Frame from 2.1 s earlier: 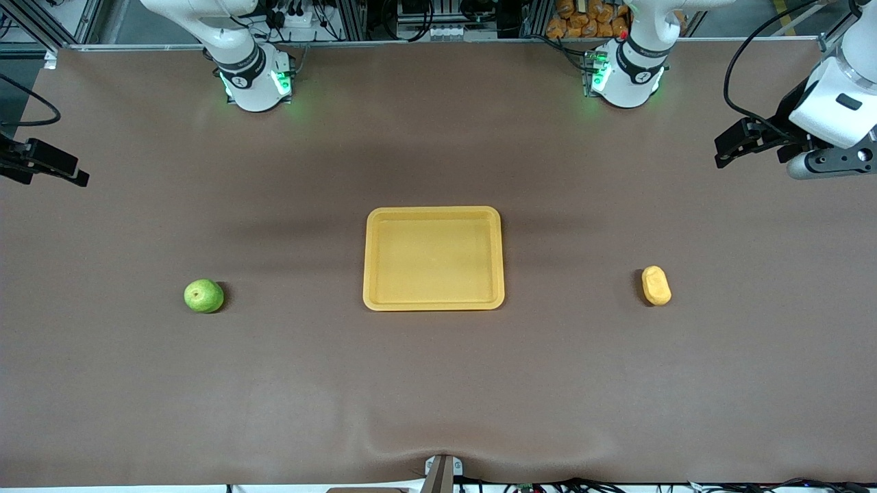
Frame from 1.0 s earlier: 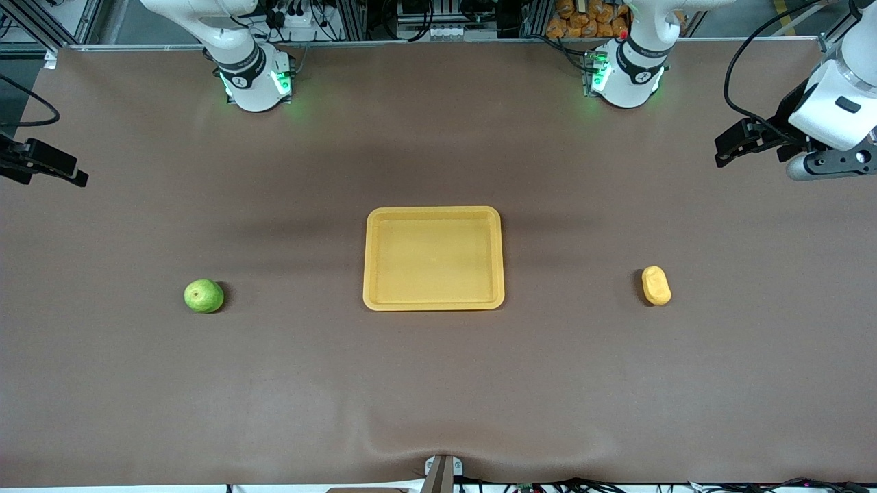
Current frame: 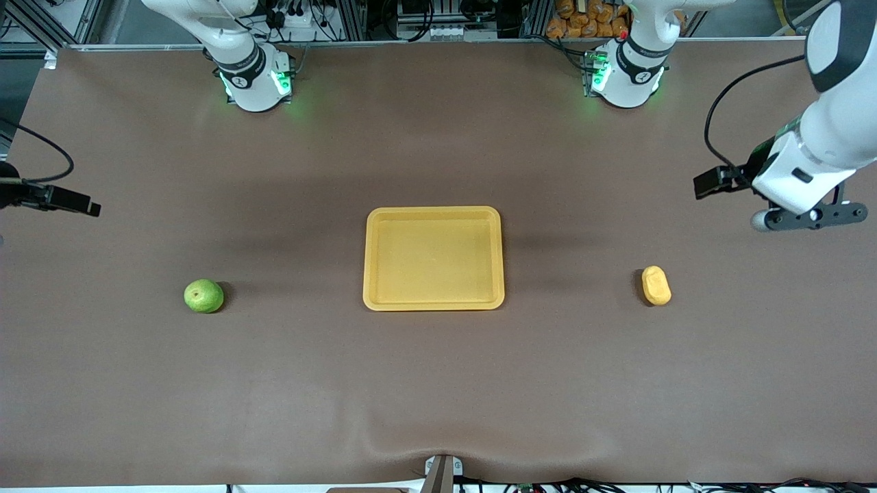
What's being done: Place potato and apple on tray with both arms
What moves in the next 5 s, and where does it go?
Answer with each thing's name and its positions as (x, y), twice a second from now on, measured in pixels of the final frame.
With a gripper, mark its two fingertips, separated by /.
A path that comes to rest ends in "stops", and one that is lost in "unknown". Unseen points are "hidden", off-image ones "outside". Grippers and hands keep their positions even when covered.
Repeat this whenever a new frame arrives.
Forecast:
green apple: (204, 296) (204, 296) (204, 296) (204, 296) (204, 296) (203, 295) (200, 294) (197, 288) (200, 275) (246, 256) (312, 233)
yellow potato: (656, 285) (656, 285) (656, 285) (656, 285) (656, 285) (656, 285) (656, 285) (656, 285) (656, 285) (649, 286) (638, 289)
robot's left gripper: (703, 198)/(757, 192) (687, 227)/(737, 222) (666, 257)/(711, 253) (660, 276)/(703, 273) (651, 291)/(691, 288) (643, 291)/(680, 288) (644, 290)/(679, 287) (647, 290)/(678, 288) (650, 291)/(673, 289) (649, 295)/(670, 294) (634, 296)/(656, 296)
robot's right gripper: (50, 205)/(97, 210) (79, 245)/(125, 249) (103, 266)/(146, 270) (146, 275)/(185, 278) (160, 284)/(198, 285) (172, 291)/(208, 291) (182, 295)/(213, 295) (174, 290)/(206, 290) (170, 275)/(204, 275) (226, 249)/(259, 258) (297, 223)/(328, 239)

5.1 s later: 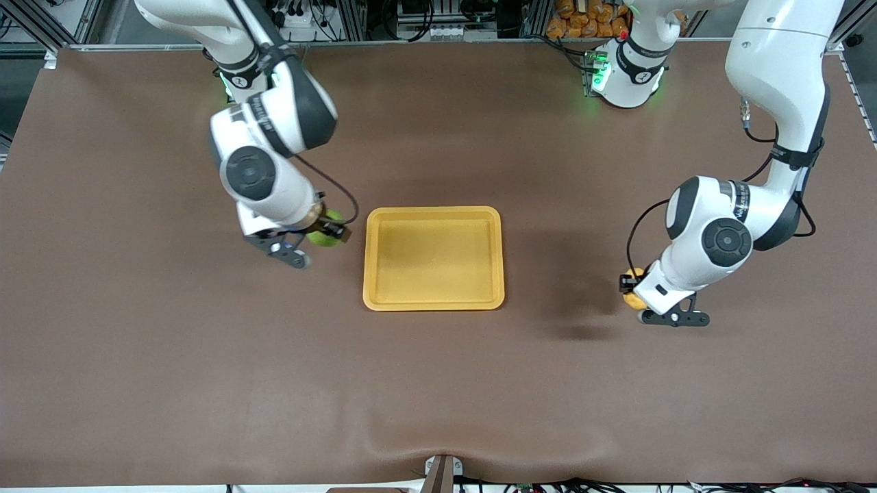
green apple: (325, 229) (350, 236) (376, 244) (391, 248) stops
yellow potato: (636, 289) hidden hidden hidden hidden hidden hidden (480, 257) stops
robot's left gripper: (628, 294)/(650, 294) (585, 281)/(607, 281) (528, 267)/(549, 266) (500, 264)/(520, 263) (483, 262)/(504, 261) (477, 261)/(496, 260) (469, 263)/(499, 262) (496, 286)/(536, 281) (539, 292)/(582, 287) (591, 286)/(639, 285) (646, 270)/(697, 271)
robot's right gripper: (310, 218)/(340, 234) (345, 233)/(377, 242) (375, 244)/(406, 248) (374, 243)/(409, 247) (358, 242)/(394, 248) (298, 253)/(336, 261) (211, 264)/(250, 269) (129, 238)/(170, 241) (53, 181)/(103, 184) (41, 172)/(93, 174) (41, 165)/(94, 166)

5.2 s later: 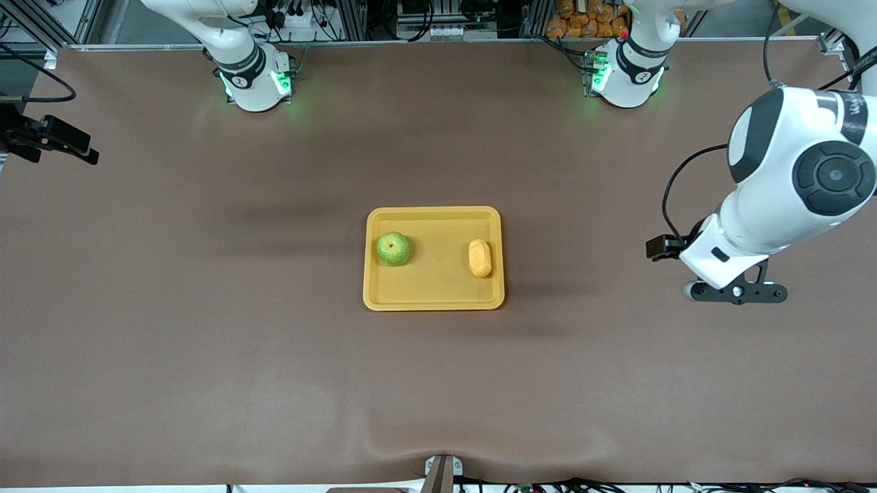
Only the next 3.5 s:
robot's left gripper: (659, 261)/(711, 261) (680, 245)/(734, 244) (701, 234)/(758, 234) (711, 224)/(769, 222) (715, 179)/(775, 176) (718, 168)/(778, 165) (713, 163)/(771, 160) (715, 154)/(774, 152)

